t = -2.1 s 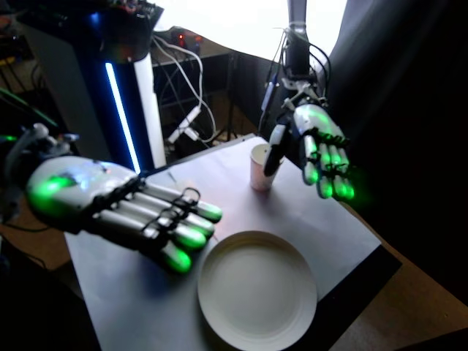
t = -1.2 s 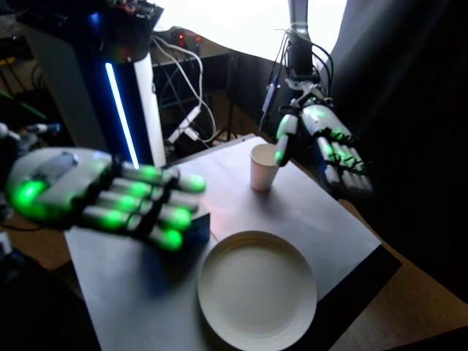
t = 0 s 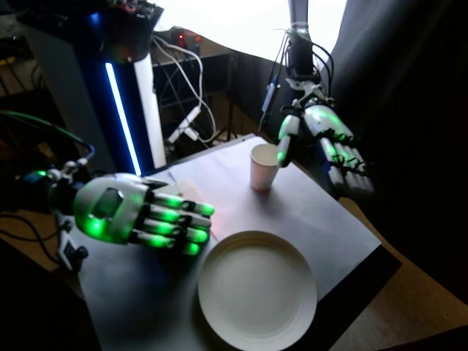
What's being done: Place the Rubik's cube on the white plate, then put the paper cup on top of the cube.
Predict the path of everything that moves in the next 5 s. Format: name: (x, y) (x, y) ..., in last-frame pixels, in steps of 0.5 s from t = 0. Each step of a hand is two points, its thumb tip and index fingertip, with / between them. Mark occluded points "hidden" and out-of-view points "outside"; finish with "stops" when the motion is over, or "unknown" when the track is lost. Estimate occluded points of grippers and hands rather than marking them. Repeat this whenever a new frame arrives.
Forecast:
Rubik's cube: (178, 218) (177, 217) (174, 212) (201, 228) (241, 254) (248, 263) (255, 272) (259, 277) stops
left robot hand: (168, 185)/(211, 210) (165, 190)/(205, 223) (156, 186)/(201, 205) (180, 198)/(235, 223) (216, 218)/(281, 258) (216, 213)/(279, 247) (216, 208)/(278, 235) (190, 202)/(250, 222) (145, 203)/(194, 220) (141, 208)/(181, 227) (145, 208)/(184, 229)
right robot hand: (281, 165)/(339, 190) (281, 167)/(336, 190) (282, 169)/(332, 192) (283, 170)/(332, 192) (283, 170)/(335, 191) (285, 167)/(337, 188) (286, 164)/(339, 185) (280, 153)/(333, 171) (261, 133)/(310, 144) (248, 132)/(292, 147) (245, 143)/(281, 166)

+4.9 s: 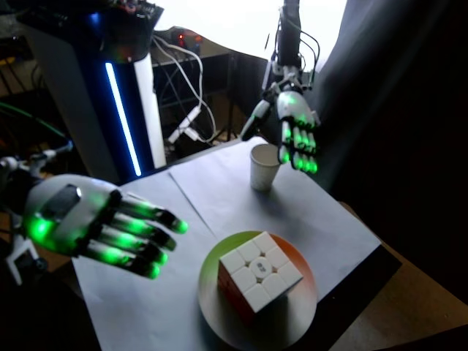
white paper cup: (265, 167) (265, 167) (271, 168) (277, 164) (283, 159) (285, 162) (290, 168) (299, 174) (306, 176) (309, 175) (305, 181)
right robot hand: (244, 139)/(284, 162) (248, 157)/(267, 183) (253, 159)/(274, 167) (258, 155)/(278, 160) (263, 152)/(282, 153) (266, 155)/(280, 155) (269, 163)/(283, 164) (274, 171)/(294, 172) (276, 177)/(300, 178) (276, 179)/(300, 177) (270, 182)/(294, 185)

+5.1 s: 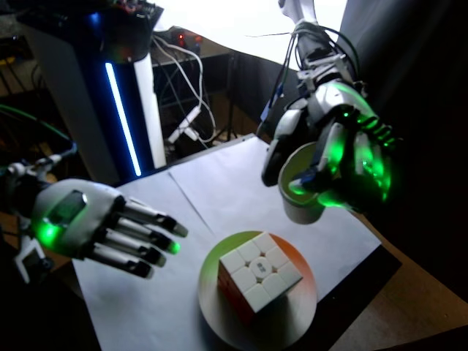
white paper cup: (304, 183) (296, 200) (287, 215) (281, 230) (281, 237) (282, 239) (285, 243) (285, 241) (281, 239) (277, 234) (277, 245)
right robot hand: (268, 183)/(292, 187) (259, 195)/(278, 200) (248, 214)/(269, 226) (241, 221)/(271, 229) (243, 227)/(272, 235) (245, 233)/(270, 244) (251, 238)/(272, 252) (252, 239)/(276, 247) (246, 232)/(271, 238) (242, 224)/(264, 237) (243, 230)/(281, 263)

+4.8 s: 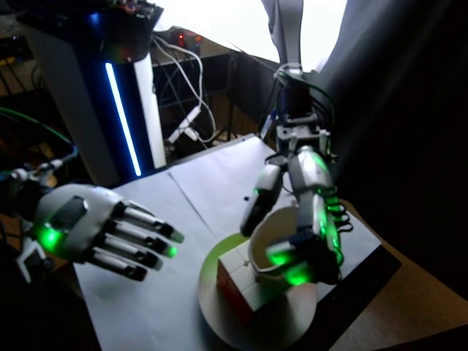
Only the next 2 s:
left robot hand: (145, 214)/(181, 239) (146, 213)/(184, 238) (146, 213)/(184, 239) (150, 209)/(185, 231) (143, 188)/(170, 207)
right robot hand: (246, 233)/(269, 254) (240, 225)/(299, 278) (247, 208)/(330, 253) (261, 175)/(367, 215) (276, 126)/(383, 159)

